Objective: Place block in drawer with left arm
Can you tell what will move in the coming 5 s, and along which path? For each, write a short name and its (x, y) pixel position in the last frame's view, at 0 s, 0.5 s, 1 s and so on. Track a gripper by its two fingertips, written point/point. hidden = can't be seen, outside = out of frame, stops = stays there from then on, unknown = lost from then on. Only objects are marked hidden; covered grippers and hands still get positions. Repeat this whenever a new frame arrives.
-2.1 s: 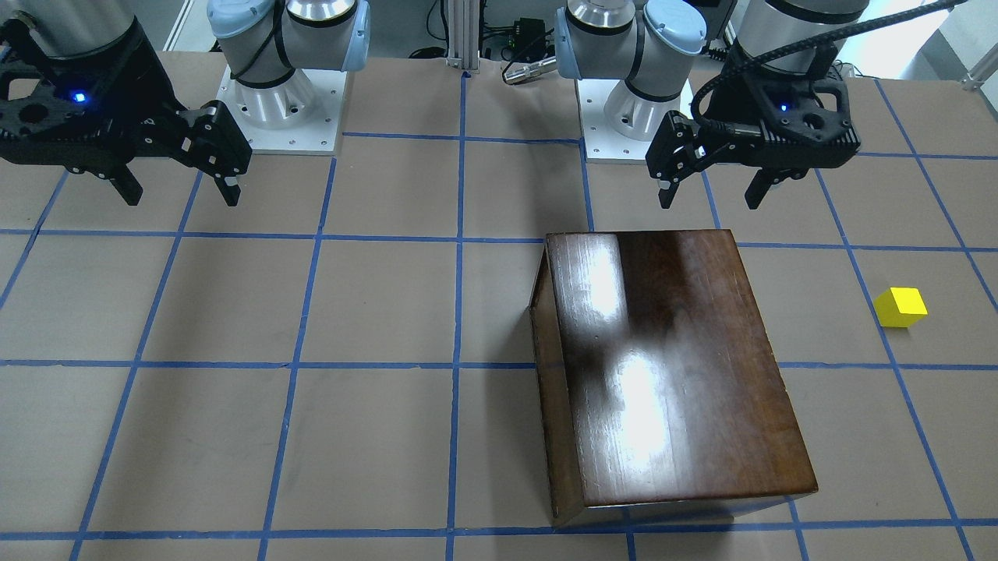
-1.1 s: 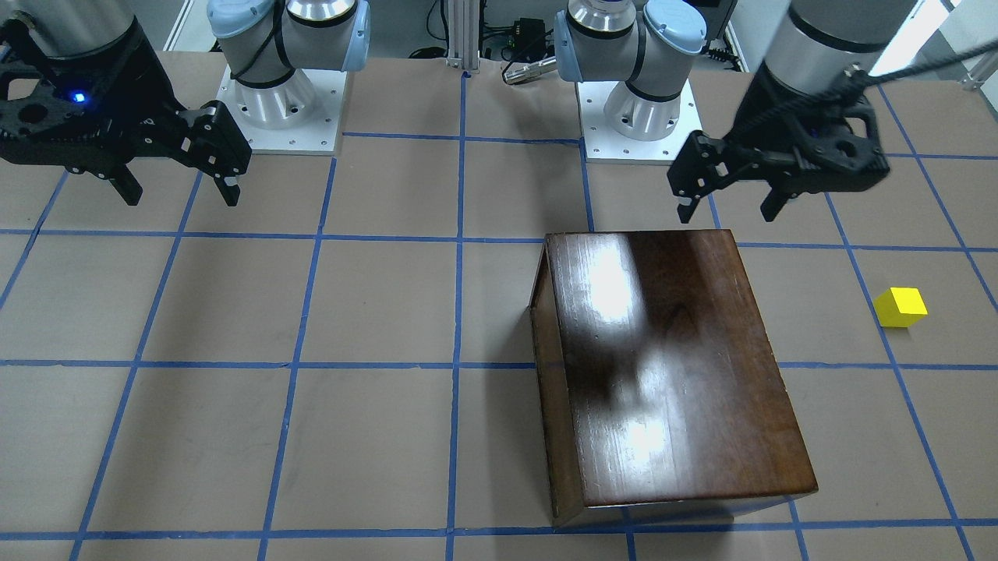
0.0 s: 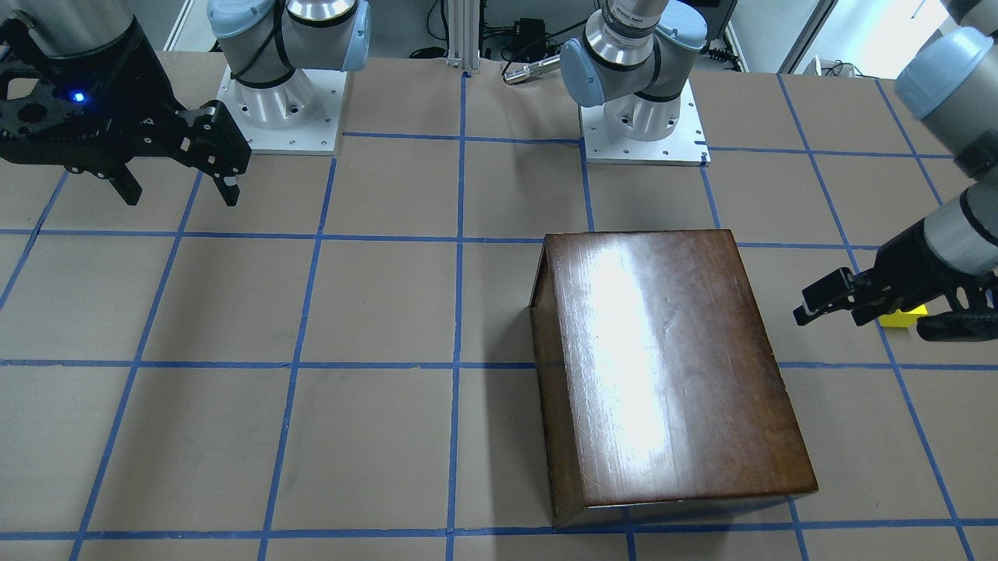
robot's left gripper: (854, 314)/(799, 314) (837, 343)/(786, 341) (824, 357)/(775, 355) (816, 365)/(768, 363) (810, 366)/(763, 364) (807, 370)/(760, 367) (806, 372)/(759, 369) (804, 375)/(757, 372) (805, 375)/(759, 372) (813, 373)/(766, 371) (828, 370)/(781, 370)

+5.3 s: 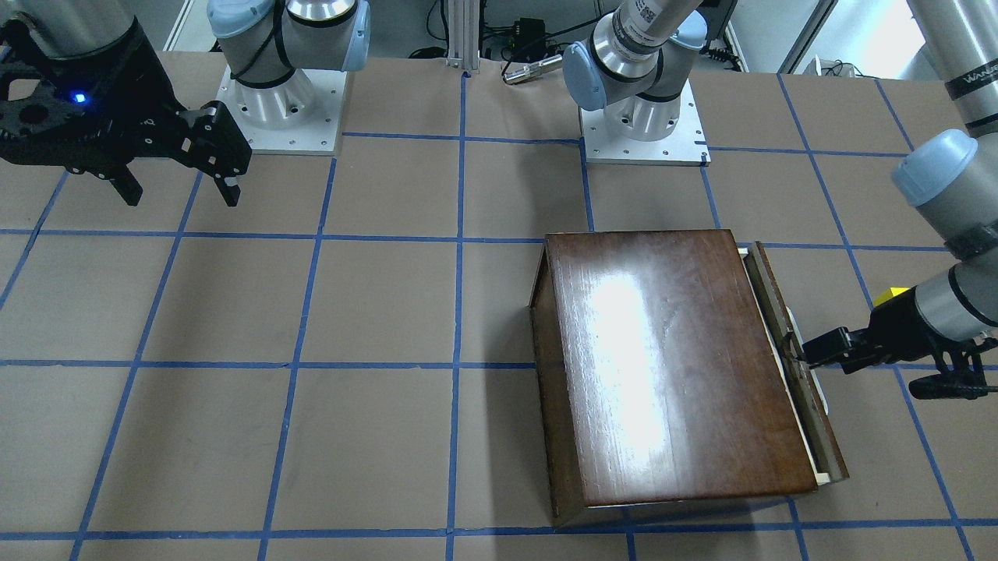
wooden drawer: (702, 365) (721, 364) (741, 363) (754, 362) (767, 362) stops
robot's left gripper: (836, 369)/(790, 369) (857, 363)/(813, 366) (871, 359)/(829, 363) (889, 355)/(849, 360) (897, 354)/(857, 359) (897, 354)/(857, 359) (895, 354)/(857, 360) (908, 336)/(870, 340) (961, 307)/(911, 301) (986, 297)/(931, 272) (983, 296)/(932, 257)

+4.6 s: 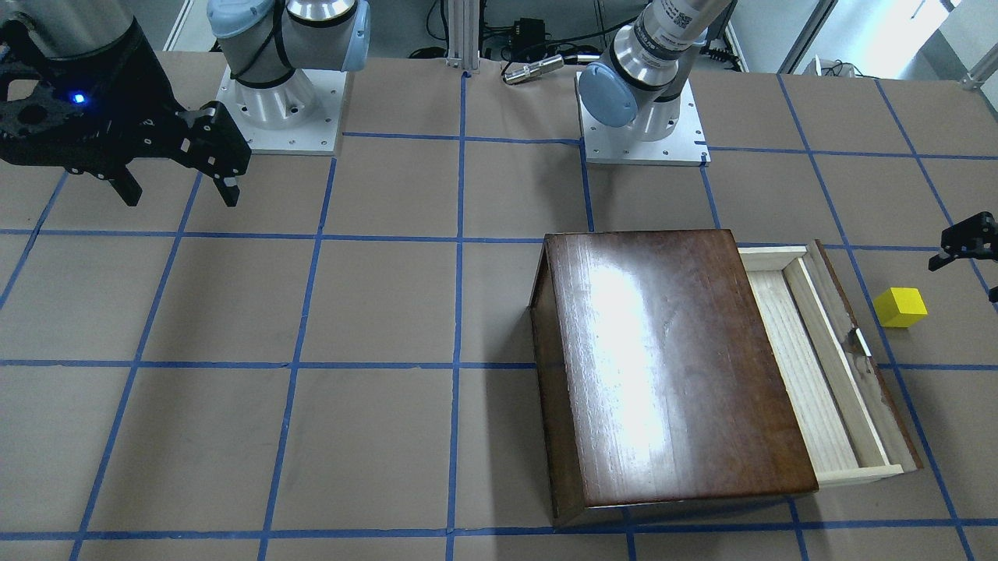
robot's left gripper: (987, 297)/(931, 268) (980, 297)/(931, 257) (972, 303)/(935, 258) (946, 310)/(917, 264) (931, 313)/(906, 268) (924, 315)/(900, 271) (917, 322)/(895, 279) (911, 327)/(890, 284) (906, 328)/(886, 287) (902, 325)/(886, 292) (897, 325)/(885, 300)

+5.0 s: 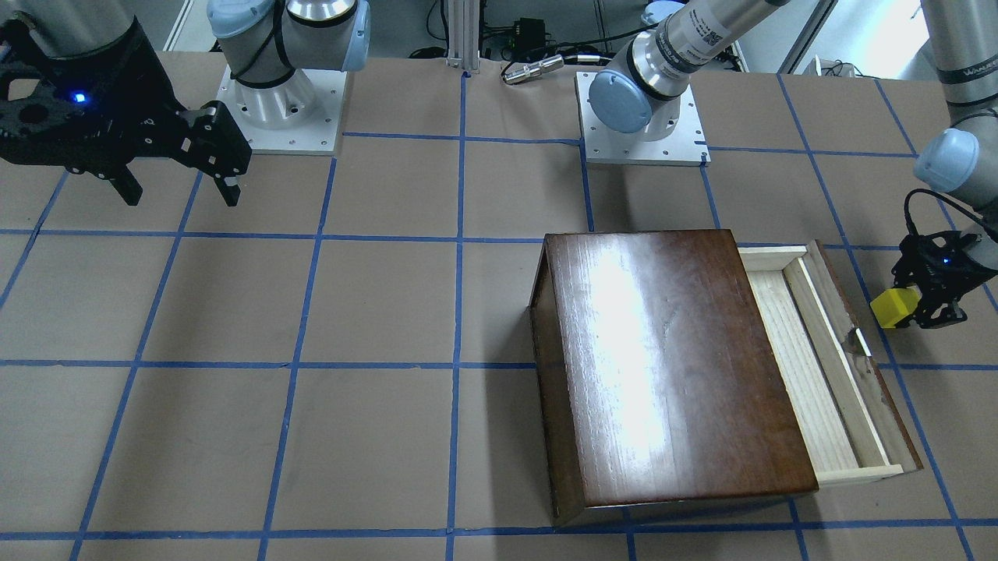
yellow block: (895, 307) (905, 305) (915, 302) (973, 286) (925, 305) (867, 328) (842, 334) (817, 340) (809, 345) (803, 350) (800, 352)
robot's left gripper: (897, 325)/(885, 300) (900, 325)/(888, 300) (934, 318)/(920, 293) (986, 305)/(967, 275) (957, 327)/(935, 292) (872, 353)/(856, 316) (830, 362)/(817, 326) (816, 367)/(804, 332) (803, 366)/(792, 331) (799, 371)/(788, 336) (813, 383)/(792, 324)

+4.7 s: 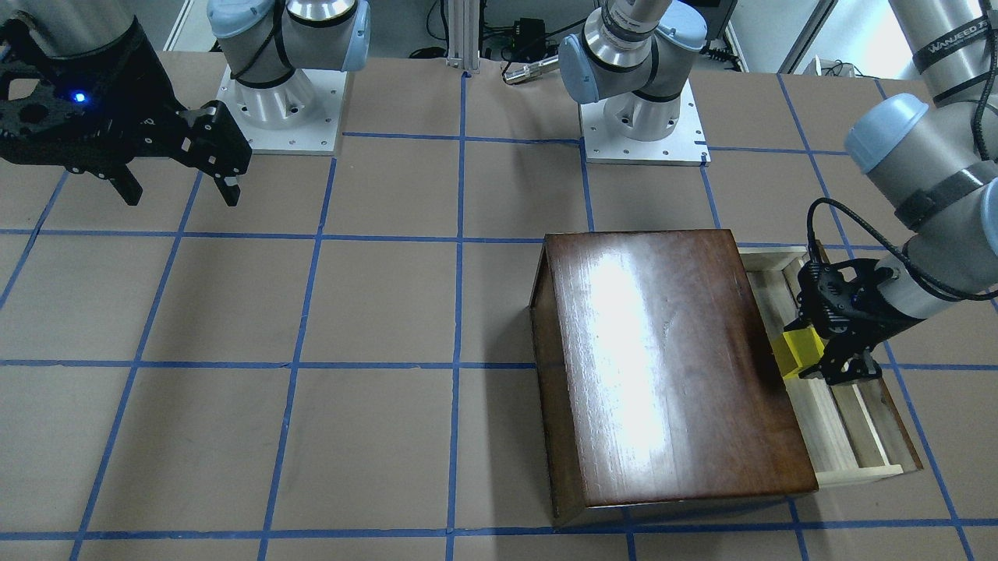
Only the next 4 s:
robot's left gripper: (801, 374)/(788, 333) (822, 381)/(799, 321) (824, 346)/(789, 283) (789, 293)/(736, 235) (766, 267)/(701, 221) (752, 241)/(674, 221) (733, 218)/(655, 219) stops

